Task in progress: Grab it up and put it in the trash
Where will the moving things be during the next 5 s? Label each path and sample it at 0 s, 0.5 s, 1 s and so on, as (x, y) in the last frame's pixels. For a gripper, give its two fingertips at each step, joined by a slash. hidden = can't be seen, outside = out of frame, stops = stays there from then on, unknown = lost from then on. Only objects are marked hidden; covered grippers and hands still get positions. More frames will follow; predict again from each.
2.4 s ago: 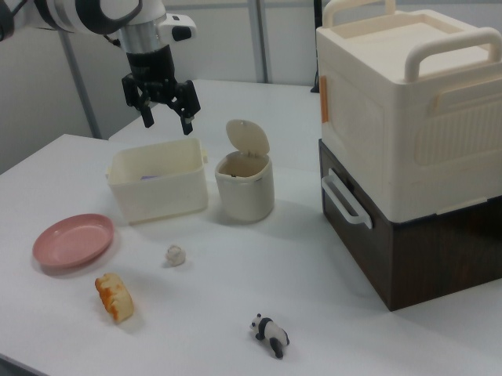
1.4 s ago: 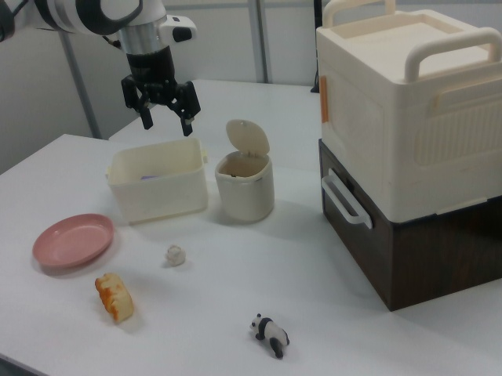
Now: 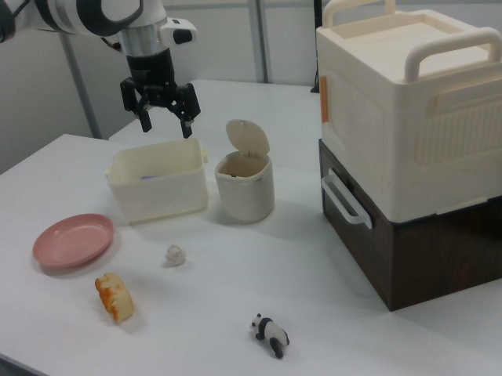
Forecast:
crumpled white paper ball: (176, 255) (176, 255) (176, 255) (176, 255) (176, 255) (176, 255) (176, 255) (175, 255) (175, 255) (178, 254) (187, 216)
gripper: (187, 136)/(150, 131) (187, 136)/(150, 131) (188, 137)/(151, 132) (195, 152)/(159, 147) (224, 183)/(192, 181) (213, 205)/(182, 206) (199, 220)/(167, 222) (192, 246)/(159, 253) (186, 255)/(161, 260) (181, 257)/(171, 259) (191, 230)/(185, 232)

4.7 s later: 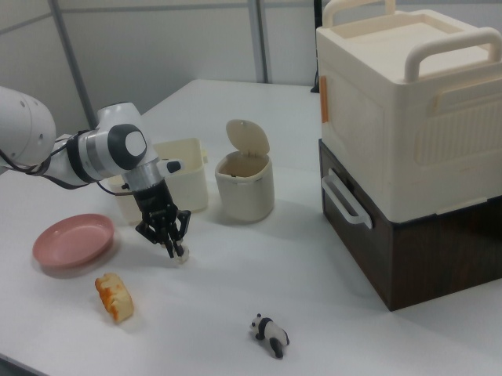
crumpled white paper ball: (180, 253) (192, 193) (208, 152) (228, 152) (236, 159) hidden hidden hidden hidden hidden hidden
gripper: (181, 255)/(175, 256) (194, 200)/(188, 201) (208, 149)/(202, 149) (227, 161)/(222, 160) (235, 163)/(230, 162) (243, 169)/(227, 167) (247, 158)/(220, 154) (225, 126)/(192, 121) (198, 124)/(163, 117) (192, 132)/(155, 127) (187, 138)/(151, 132)

